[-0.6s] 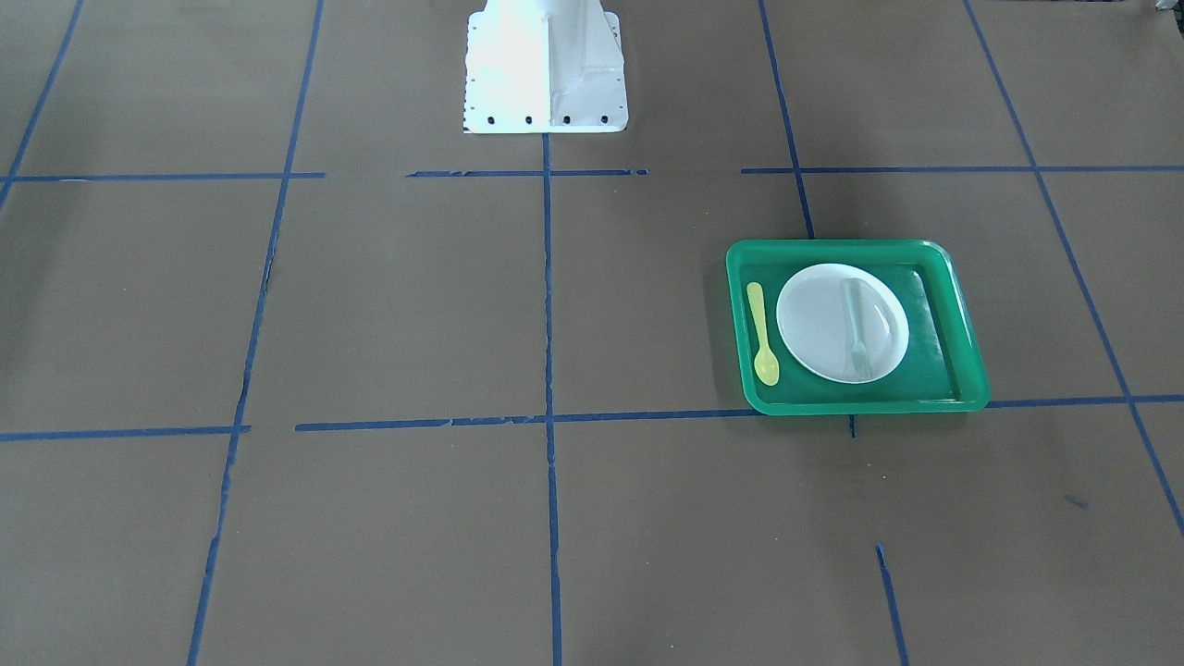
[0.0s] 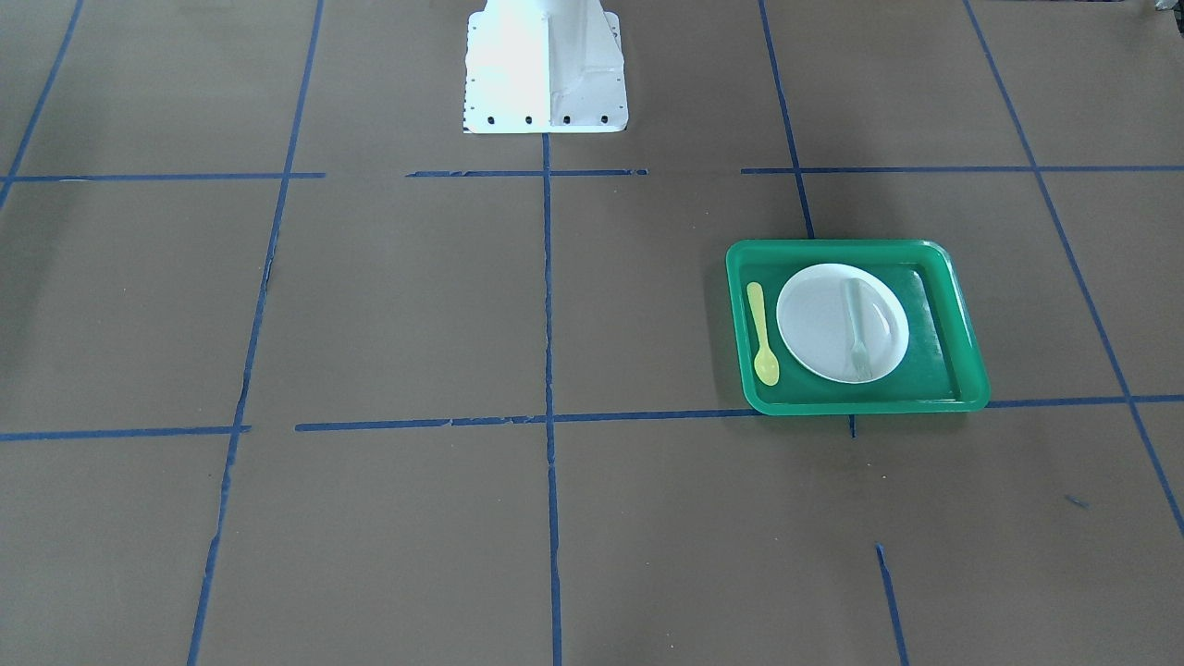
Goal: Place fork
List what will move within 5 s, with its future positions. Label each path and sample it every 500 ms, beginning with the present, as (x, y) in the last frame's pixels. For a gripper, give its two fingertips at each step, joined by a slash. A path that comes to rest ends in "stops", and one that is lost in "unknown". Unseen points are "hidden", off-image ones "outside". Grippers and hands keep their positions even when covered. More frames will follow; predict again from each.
black robot gripper: outside outside outside (958, 282)/(1031, 290) (905, 295)/(968, 302) (852, 307)/(905, 313) (838, 312)/(885, 317) (840, 313)/(884, 318) (846, 313)/(877, 317) (852, 314)/(871, 317) (857, 303)/(874, 304)

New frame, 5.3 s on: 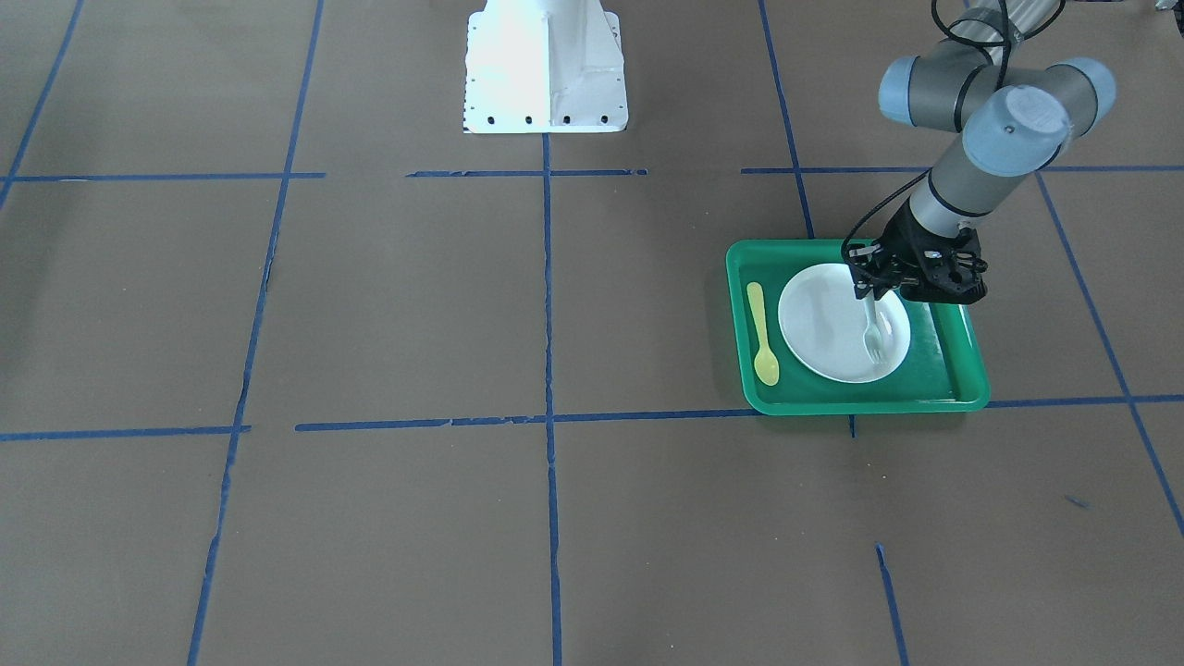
pale green plastic fork: (871, 316) (903, 327) (935, 339) (949, 343) (946, 340) (944, 337) (938, 335) (932, 332) stops
black robot gripper: (860, 294)/(877, 296) (891, 307)/(907, 308) (922, 319)/(937, 320) (937, 324)/(952, 324) (935, 321)/(949, 321) (932, 318)/(947, 318) (954, 302)/(991, 304) (975, 286)/(1035, 289) (986, 278)/(1058, 281) outside outside

